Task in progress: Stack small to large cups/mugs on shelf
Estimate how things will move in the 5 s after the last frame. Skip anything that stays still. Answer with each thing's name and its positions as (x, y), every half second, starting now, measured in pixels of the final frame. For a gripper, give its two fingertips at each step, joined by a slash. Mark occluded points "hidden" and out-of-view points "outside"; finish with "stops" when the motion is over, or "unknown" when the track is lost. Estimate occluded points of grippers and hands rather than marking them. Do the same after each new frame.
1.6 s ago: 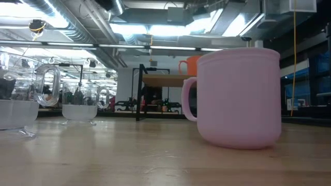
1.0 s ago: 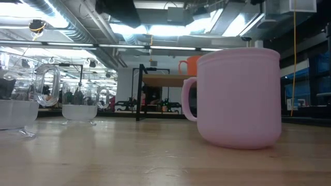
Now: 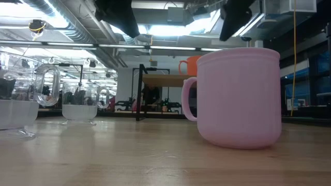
pink mug: (235, 98) (237, 98) (239, 98) (243, 95) (242, 72) (221, 17) (208, 32) (202, 44) (200, 54) (200, 59) (198, 61)
robot's right gripper: (229, 20)/(223, 38) (235, 55)/(227, 69) (236, 91)/(228, 96) (236, 106)/(233, 107) (236, 84)/(235, 84) (202, 12)/(202, 12) (200, 34)/(199, 34) (195, 46)/(195, 46) (193, 59)/(193, 59) stops

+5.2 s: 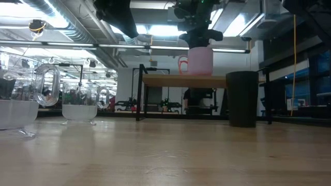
robot's left gripper: (135, 37)/(137, 36) (135, 37)/(137, 36) (135, 37)/(137, 36) (135, 37)/(137, 36) (135, 37)/(137, 36) (135, 37)/(137, 36) (135, 37)/(137, 36) (135, 37)/(137, 36) (132, 37)/(134, 36) (110, 21)/(112, 19) (81, 33)/(80, 29)
robot's right gripper: (194, 60)/(192, 60) (194, 60)/(191, 59) (191, 59)/(188, 59) (193, 57)/(190, 57) (194, 40)/(191, 40) (178, 35)/(178, 36) (179, 49)/(179, 50) (185, 52)/(185, 53) (197, 23)/(197, 26) outside (234, 17)/(234, 21)

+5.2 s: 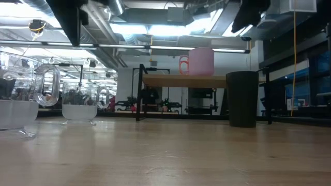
clear footed mug: (83, 103) (83, 103) (86, 95) (89, 86) (93, 78) (127, 63) (152, 59) (156, 65) stops
robot's left gripper: (77, 46)/(74, 42) (79, 76)/(69, 73) (83, 91)/(76, 92) (78, 103)/(72, 105) (88, 77)/(88, 77) (152, 26)/(152, 26) (158, 57)/(158, 57) (160, 62)/(160, 62) (160, 63)/(162, 62) (162, 57)/(165, 55) (143, 47)/(146, 45)
robot's right gripper: (233, 26)/(233, 30) (233, 33)/(233, 37) (233, 33)/(233, 37) (233, 33)/(233, 37) (233, 33)/(233, 37) (233, 33)/(233, 37) (233, 33)/(233, 37) (234, 34)/(233, 37) (235, 34)/(234, 38) stops

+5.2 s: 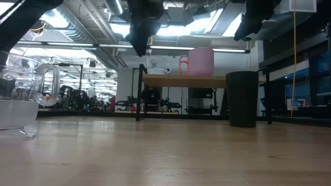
clear footed mug: (158, 65) (161, 66) (163, 66) stops
clear footed mug: (14, 95) (14, 95) (14, 95) (14, 95) (14, 95) (14, 95) (14, 95) (14, 95) (35, 79) (68, 52) (106, 29)
robot's left gripper: (142, 56)/(144, 55) (147, 69)/(150, 68) (152, 67)/(154, 66) (143, 65)/(145, 64) (112, 6)/outside outside outside outside outside outside (126, 11)/(125, 11)

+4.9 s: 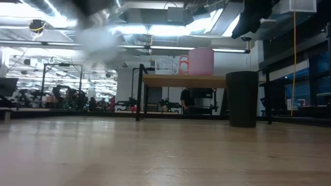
pink mug: (199, 62) (199, 62) (199, 62) (202, 62) (205, 62) (207, 61) stops
clear footed mug: (95, 31) (154, 21) (159, 48) (161, 53) (162, 58) (163, 63) (164, 63) stops
robot's left gripper: (82, 26)/(82, 26) (159, 17)/(159, 17) (163, 45)/(163, 45) (164, 51)/(164, 51) (168, 60)/(168, 60) (166, 60)/(167, 59) (169, 51)/(170, 50) (150, 38)/(151, 36) (144, 57)/(145, 56) (151, 61)/(153, 60) (144, 57)/(146, 56)

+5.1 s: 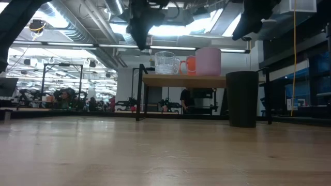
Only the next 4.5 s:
pink mug: (207, 61) (207, 61) (207, 61) (205, 62) (202, 62) stops
robot's left gripper: (142, 51)/(143, 50) (138, 33)/(139, 31) (134, 36)/(134, 34) (133, 37)/(134, 35) (133, 37)/(134, 35) (122, 28)/(122, 25) (116, 38)/(116, 35) (122, 43)/(123, 40) (123, 47)/(123, 44) (117, 60)/(118, 58)
robot's right gripper: (234, 34)/(234, 38) (233, 60)/(236, 60) (224, 63)/(227, 63) (217, 59)/(220, 60) (224, 50)/(227, 51) (251, 36)/(252, 39) (259, 41)/(259, 45) (253, 45)/(254, 51) (250, 52)/(247, 59) (248, 81)/(245, 81)

